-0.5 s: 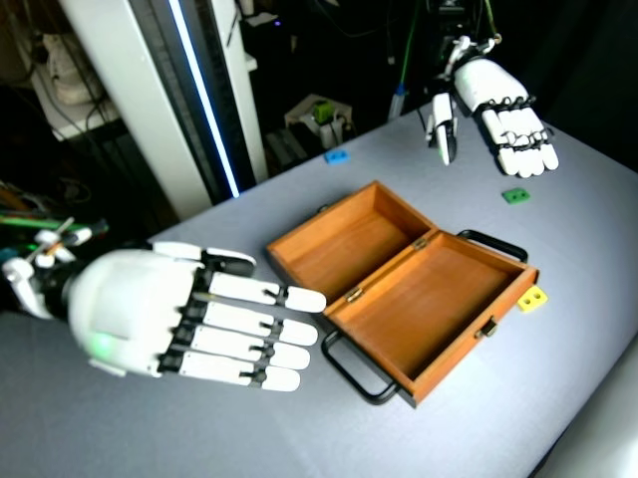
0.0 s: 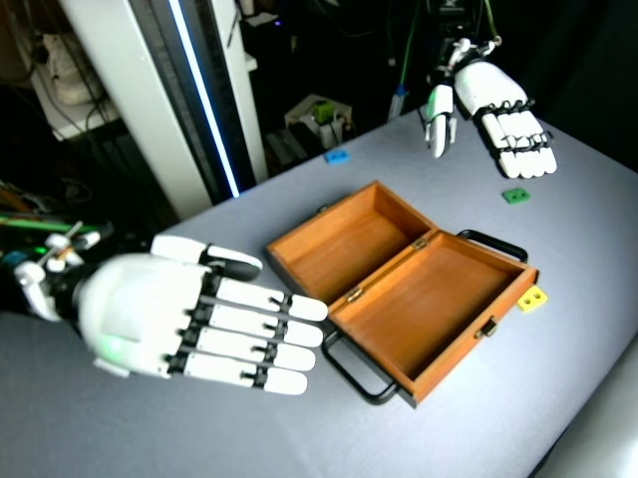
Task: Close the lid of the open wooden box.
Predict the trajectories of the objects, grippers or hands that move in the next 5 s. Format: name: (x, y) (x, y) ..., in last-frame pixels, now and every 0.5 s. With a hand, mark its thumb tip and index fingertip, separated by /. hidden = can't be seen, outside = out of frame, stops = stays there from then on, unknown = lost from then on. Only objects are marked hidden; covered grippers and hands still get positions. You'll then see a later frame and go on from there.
wooden box with hinged lid: (400, 287) (400, 287) (400, 287) (400, 287) (400, 287) (395, 288) (390, 283) (383, 261) (376, 240) (368, 221) (358, 213)
left robot hand: (260, 268)/(326, 312) (271, 313)/(332, 370) (282, 358)/(339, 429) (291, 356)/(348, 421) (303, 346)/(362, 402) (306, 343)/(358, 399) (308, 340)/(360, 396) (311, 313)/(366, 367) (314, 286)/(373, 337) (312, 261)/(373, 308) (290, 248)/(350, 284)
right robot hand: (438, 155)/(512, 176) (450, 180)/(523, 208) (462, 205)/(534, 240) (449, 219)/(519, 251) (439, 228)/(506, 260) (443, 230)/(508, 265) (438, 225)/(504, 258) (435, 202)/(502, 241) (433, 178)/(500, 224) (429, 156)/(495, 207) (417, 141)/(479, 191)

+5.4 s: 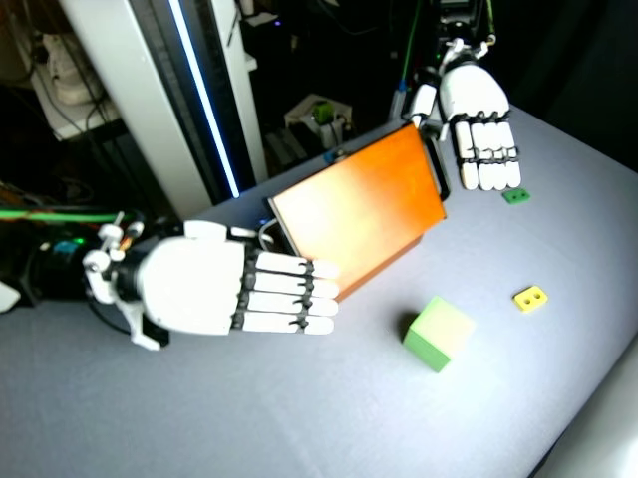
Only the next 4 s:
wooden box with hinged lid: (354, 213) (354, 218) (353, 220) (353, 221) (353, 222) (352, 225) (351, 233) stops
left robot hand: (279, 240)/(338, 271) (273, 239)/(330, 268) (272, 243)/(332, 257) (248, 227)/(318, 253) (239, 211)/(312, 230) (240, 216)/(311, 229) (243, 221)/(313, 231) (235, 214)/(315, 219) (229, 209)/(316, 212)
right robot hand: (413, 135)/(471, 188) (410, 141)/(463, 194) (407, 143)/(457, 196) (405, 144)/(455, 197) (403, 145)/(453, 197) (399, 148)/(451, 190) (413, 155)/(474, 181) (433, 139)/(514, 124) (445, 128)/(538, 90)

